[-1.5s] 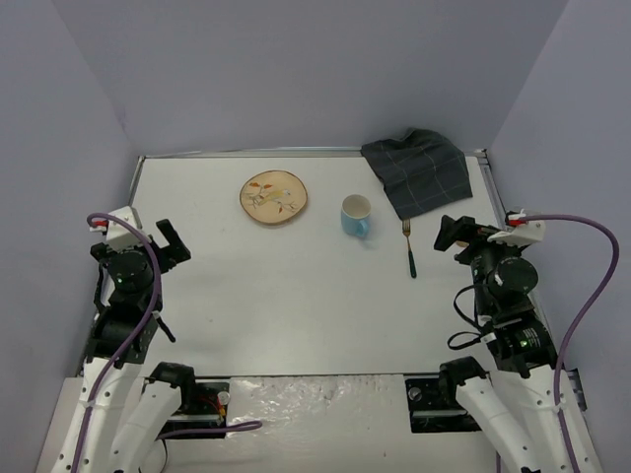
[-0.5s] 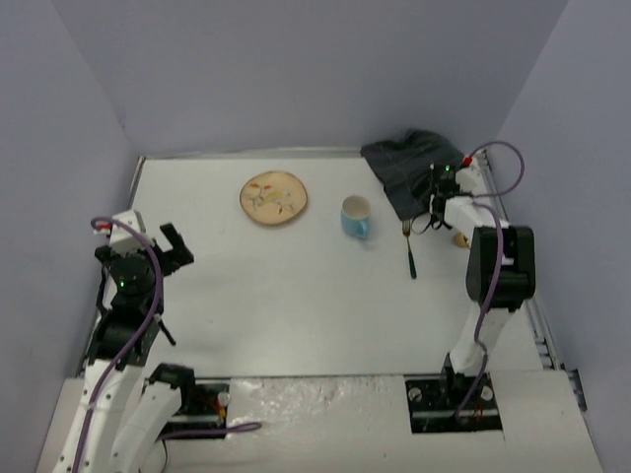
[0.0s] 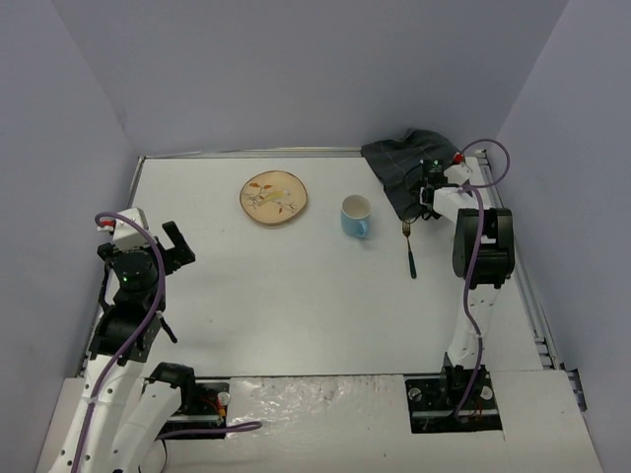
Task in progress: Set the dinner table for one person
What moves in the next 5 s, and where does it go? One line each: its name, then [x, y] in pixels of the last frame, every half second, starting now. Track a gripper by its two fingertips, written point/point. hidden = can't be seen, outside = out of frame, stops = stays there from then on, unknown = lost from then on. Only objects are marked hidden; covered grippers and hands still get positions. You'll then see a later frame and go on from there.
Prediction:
dark checked cloth placemat: [418, 172] [416, 150] [413, 128] [402, 178] [267, 208] [193, 283] [243, 339] [275, 317] [279, 309] [280, 304] [279, 288]
robot's left gripper: [138, 249]/[179, 234] [137, 249]/[179, 234] [137, 249]/[178, 234] [137, 237]/[181, 226] [131, 241]/[176, 228] [111, 241]/[159, 227] [155, 276]/[195, 263] [172, 274]/[210, 262] [196, 282]/[229, 271] [196, 320]/[225, 302] [212, 307]/[214, 305]
robot's right gripper: [420, 196]/[435, 210] [425, 182]/[427, 183] [442, 86]/[444, 87] [468, 30]/[471, 30] [253, 148]/[254, 148] [239, 213]/[240, 212] [312, 307]/[313, 306] [337, 260]/[339, 259] [341, 249]/[342, 248] [339, 249]/[341, 248] [335, 246]/[337, 245]

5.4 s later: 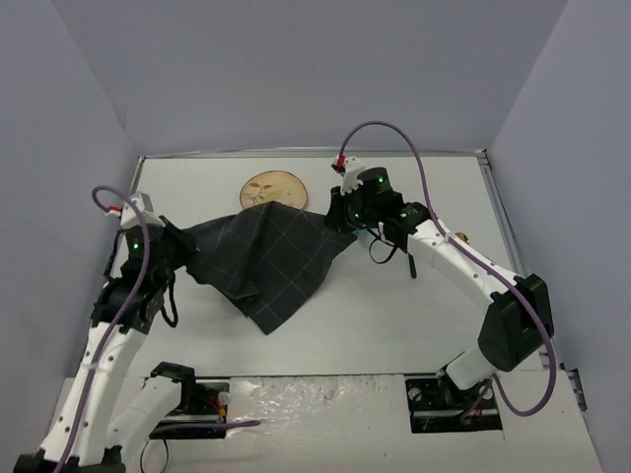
dark checked cloth placemat: [264, 257] [267, 292] [267, 299] [267, 299] [264, 307] [266, 311] [267, 311] [267, 311] [267, 311] [266, 292] [264, 251]
robot's left gripper: [190, 239]/[192, 237] [183, 333]/[196, 317] [196, 267]/[224, 252] [234, 264]/[261, 253] [236, 291]/[263, 282] [227, 306]/[254, 298] [211, 280]/[235, 270] [218, 283]/[239, 274] [226, 281]/[239, 275] [227, 274]/[229, 274] [170, 191]/[172, 190]
robot's right gripper: [325, 221]/[327, 220] [336, 269]/[338, 268] [336, 296]/[337, 295] [340, 296]/[342, 295] [342, 290]/[344, 289] [342, 283]/[344, 282] [341, 281]/[343, 280] [340, 279]/[342, 279] [339, 280]/[341, 279] [339, 273]/[341, 273] [339, 208]/[342, 207]

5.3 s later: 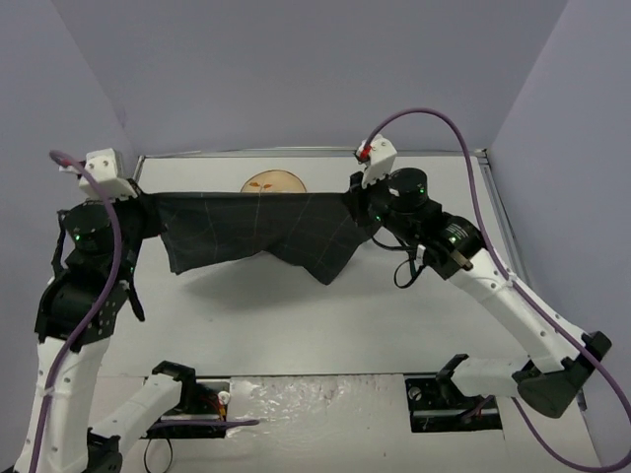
dark checked cloth placemat: [262, 229] [238, 279] [245, 293] [244, 292] [244, 290] [241, 289] [236, 288] stops
robot's left gripper: [148, 197]/[150, 197] [110, 228]/[113, 228] [154, 236]/[156, 235] [148, 218]/[156, 214] [136, 218]/[169, 200] [160, 283]/[191, 267] [157, 285]/[186, 271] [143, 284]/[173, 267] [148, 297]/[176, 275] [153, 309]/[171, 291] [153, 315]/[169, 295]
robot's right gripper: [343, 196]/[345, 195] [335, 215]/[337, 213] [305, 237]/[307, 236] [297, 227]/[304, 223] [303, 223]/[326, 214] [317, 300]/[333, 288] [308, 320]/[318, 310] [306, 320]/[319, 307] [285, 242]/[301, 233] [287, 249]/[302, 243] [291, 249]/[307, 244]

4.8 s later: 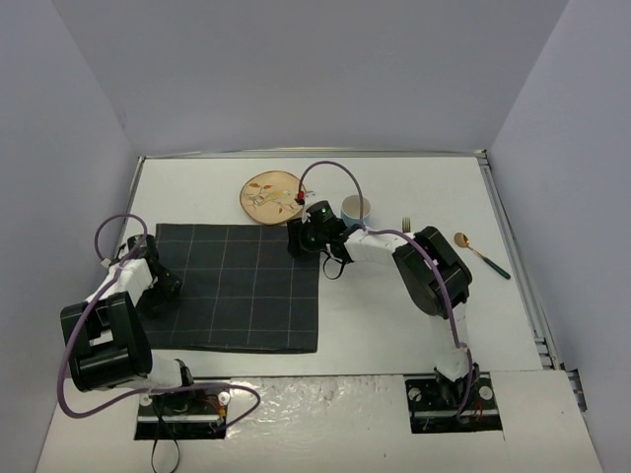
beige plate with bird pattern: [273, 197] [273, 197] [273, 197] [273, 197] [273, 197] [273, 197] [276, 197] [274, 198] [263, 186] [262, 195] [273, 208]
robot's left gripper: [153, 314]/[170, 296] [153, 315]/[168, 295] [142, 305]/[165, 277] [182, 249]/[211, 229] [224, 210]/[246, 191] [239, 214]/[256, 196] [250, 207]/[258, 197] [254, 205]/[256, 203] [235, 194]/[236, 192] [232, 199]/[233, 197] [240, 213]/[241, 211]
robot's right gripper: [290, 250]/[306, 245] [294, 249]/[311, 245] [294, 238]/[314, 233] [306, 208]/[336, 202] [330, 223]/[363, 217] [349, 228]/[383, 221] [349, 233]/[383, 227] [350, 237]/[383, 231] [345, 239]/[378, 233] [320, 219]/[352, 222] [305, 214]/[333, 220]

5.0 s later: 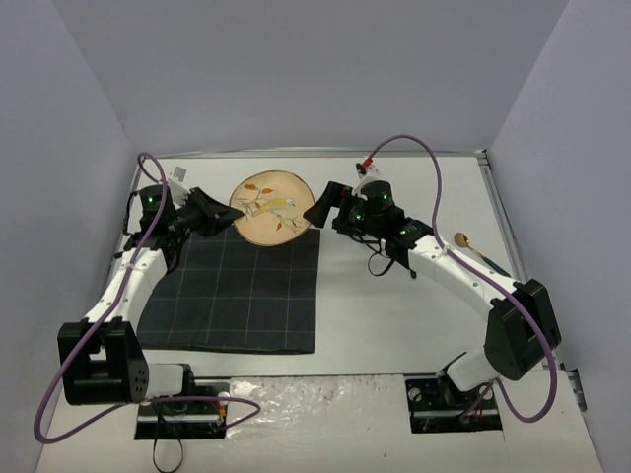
beige plate with bird pattern: [272, 208] [280, 214] [280, 219] [277, 230] [276, 234] [280, 238] [283, 234] [280, 233] [279, 233] [270, 237] [252, 246]
robot's left gripper: [240, 213]/[241, 211] [250, 219]/[251, 217] [249, 222]/[250, 220] [244, 237]/[251, 228] [244, 241]/[253, 231] [244, 246]/[254, 235] [243, 249]/[253, 238] [248, 244]/[255, 235] [253, 239]/[255, 236] [252, 243]/[254, 240] [234, 254]/[236, 252]
robot's right gripper: [305, 214]/[333, 220] [298, 213]/[316, 218] [305, 215]/[308, 216] [302, 227]/[305, 228] [300, 230]/[303, 231] [305, 233]/[308, 235] [307, 231]/[309, 233] [305, 229]/[307, 231] [304, 230]/[307, 231] [303, 233]/[311, 237] [311, 230]/[335, 235]

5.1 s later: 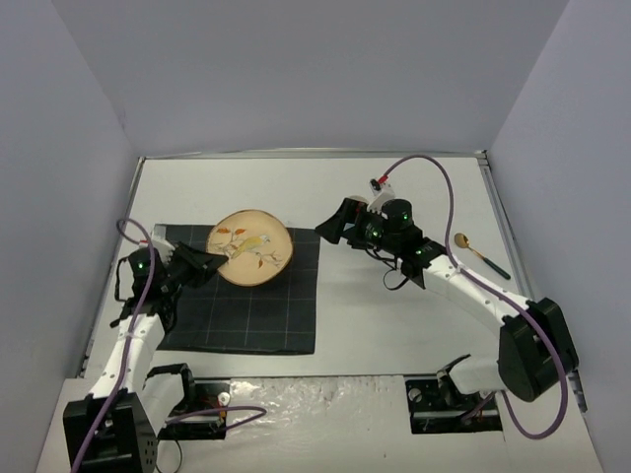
beige plate with bird pattern: [249, 247] [234, 272] [224, 276] [222, 280] stops
light blue mug: [356, 216] [356, 216] [356, 216] [356, 216] [356, 216] [356, 216] [356, 216] [356, 216] [355, 216] [348, 218] [306, 214]
robot's left gripper: [224, 258]/[225, 255] [211, 287]/[211, 284] [202, 293]/[203, 290] [201, 295]/[202, 292] [192, 309]/[200, 282] [163, 300]/[181, 267] [155, 268]/[192, 252] [164, 261]/[201, 251] stops
robot's right gripper: [316, 228]/[342, 232] [332, 234]/[359, 233] [336, 243]/[362, 241] [336, 246]/[361, 242] [336, 247]/[362, 243] [352, 241]/[385, 240] [351, 234]/[382, 229] [357, 233]/[374, 228] [359, 225]/[368, 223] [355, 226]/[359, 224] [313, 224]/[317, 221]

